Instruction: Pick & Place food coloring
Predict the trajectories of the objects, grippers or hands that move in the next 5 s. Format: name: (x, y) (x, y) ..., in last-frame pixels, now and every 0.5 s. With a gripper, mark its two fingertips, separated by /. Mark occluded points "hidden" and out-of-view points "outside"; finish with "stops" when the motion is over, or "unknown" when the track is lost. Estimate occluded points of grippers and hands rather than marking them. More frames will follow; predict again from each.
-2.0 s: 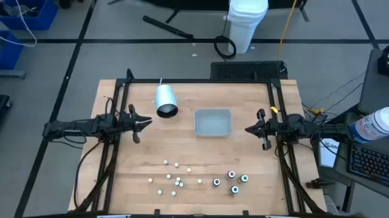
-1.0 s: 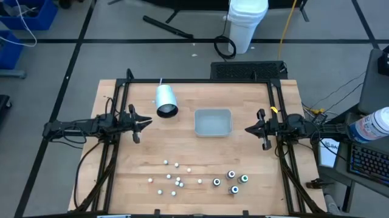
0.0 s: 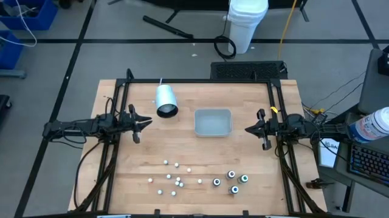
robot's left gripper: (152, 118)/(153, 121) (152, 118)/(153, 121) (152, 118)/(153, 121) (152, 118)/(153, 121) (152, 118)/(153, 121) (152, 118)/(153, 121) (152, 116)/(152, 118) (150, 114)/(150, 117) (145, 110)/(146, 113) (148, 113)/(149, 116) (148, 113)/(149, 116)
robot's right gripper: (244, 131)/(244, 131) (244, 131)/(244, 131) (244, 131)/(244, 131) (244, 131)/(244, 131) (244, 131)/(244, 131) (244, 131)/(244, 131) (244, 131)/(244, 131) (250, 125)/(250, 124) (251, 118)/(251, 113) (251, 150)/(251, 146) (257, 177)/(257, 174)

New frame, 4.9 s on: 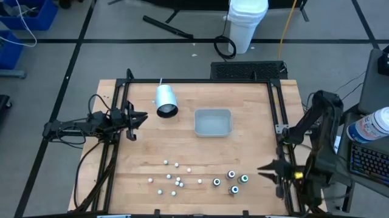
green food coloring bottle: (243, 179) (243, 179) (243, 179) (243, 179) (242, 179) (242, 179) (242, 178) (241, 177) (241, 176) (240, 173) (241, 171)
robot's right gripper: (258, 173)/(258, 169) (253, 176)/(253, 174) (252, 183)/(252, 175) (248, 181)/(248, 172) (248, 183)/(248, 174) (246, 183)/(245, 173) (243, 183)/(242, 174) (241, 183)/(241, 174) (240, 181)/(239, 173) (239, 177)/(239, 171) (240, 174)/(240, 168)

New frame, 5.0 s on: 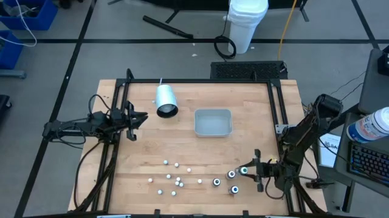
green food coloring bottle: (241, 171) (240, 151) (239, 132) (232, 117) (224, 109) (223, 110) (223, 113) (220, 117) (220, 118) (216, 116) (211, 116)
robot's right gripper: (240, 174)/(240, 168) (242, 159)/(243, 152) (239, 134)/(241, 128) (231, 115)/(233, 109) (220, 111)/(222, 105) (220, 111)/(222, 107) (221, 117)/(223, 112) (218, 118)/(220, 114) (217, 120)/(219, 115) (213, 117)/(214, 113) (209, 119)/(210, 115)

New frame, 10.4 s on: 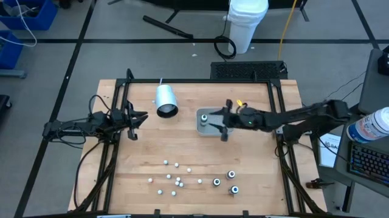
robot's right gripper: (208, 122)/(209, 114) (232, 131)/(233, 130) (239, 144)/(239, 143) (239, 145)/(239, 145) (238, 134)/(238, 134) (238, 133)/(238, 133) (235, 141)/(235, 137) (236, 161)/(236, 153) (243, 190)/(241, 181) outside/(249, 213) (237, 214)/(237, 201)

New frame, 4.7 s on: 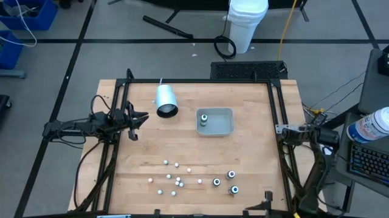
blue food coloring bottle: (233, 190) (233, 190) (233, 190) (233, 190) (233, 190) (233, 190) (233, 191) (234, 182) (234, 158) (232, 135) (220, 118)
robot's right gripper: outside/(246, 209) (238, 211)/(238, 195) (243, 204)/(244, 189) (242, 196)/(242, 183) (235, 196)/(235, 184) (231, 198)/(231, 186) (229, 198)/(229, 189) (229, 199)/(229, 192) (232, 187)/(231, 179) (225, 126)/(228, 120) (213, 109)/(216, 103)

